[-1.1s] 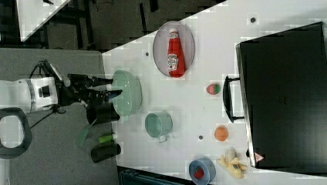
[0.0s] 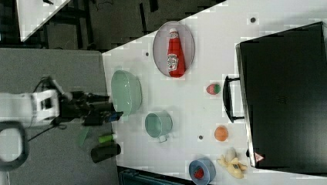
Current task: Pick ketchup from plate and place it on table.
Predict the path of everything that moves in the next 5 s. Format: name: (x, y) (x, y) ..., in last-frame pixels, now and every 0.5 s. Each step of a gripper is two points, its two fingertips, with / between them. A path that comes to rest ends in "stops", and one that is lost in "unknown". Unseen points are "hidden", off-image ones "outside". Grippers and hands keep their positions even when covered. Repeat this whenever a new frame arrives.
red ketchup bottle: (176, 55) (176, 55) (176, 55) (176, 55) (176, 55) (175, 55) (174, 54) (170, 56) (165, 64) (166, 79) (167, 93)
robot gripper: (109, 98)/(123, 113) (135, 93)/(144, 98) (158, 85)/(162, 83) (168, 70)/(172, 70) (175, 66)/(180, 66) (179, 64)/(184, 64) (181, 64)/(186, 64) (180, 65)/(185, 65) (174, 75)/(179, 76) (175, 96)/(180, 94) (175, 116)/(181, 113)

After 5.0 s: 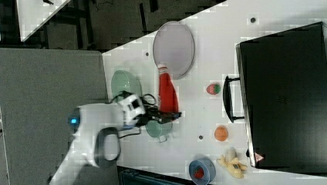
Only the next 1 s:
red ketchup bottle: (168, 95) (180, 98) (192, 101)
robot gripper: (175, 118)/(181, 114) (180, 116)/(187, 113) (186, 114)/(193, 111)

